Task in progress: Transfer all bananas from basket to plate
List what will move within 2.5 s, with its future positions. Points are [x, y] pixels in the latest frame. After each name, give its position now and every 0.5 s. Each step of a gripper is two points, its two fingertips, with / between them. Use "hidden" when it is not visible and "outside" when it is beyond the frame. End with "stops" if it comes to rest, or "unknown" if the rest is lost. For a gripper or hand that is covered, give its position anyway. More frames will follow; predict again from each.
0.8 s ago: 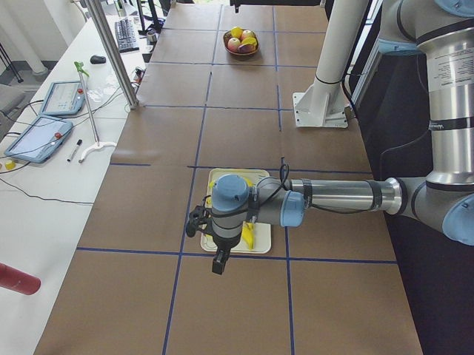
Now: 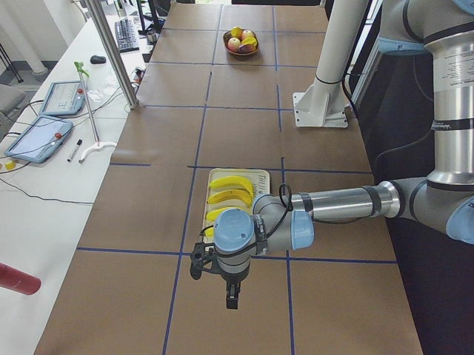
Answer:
robot's left gripper: [234, 301]/[237, 270] [232, 291]/[238, 261] [222, 263]/[228, 235] [221, 256]/[227, 229] stops

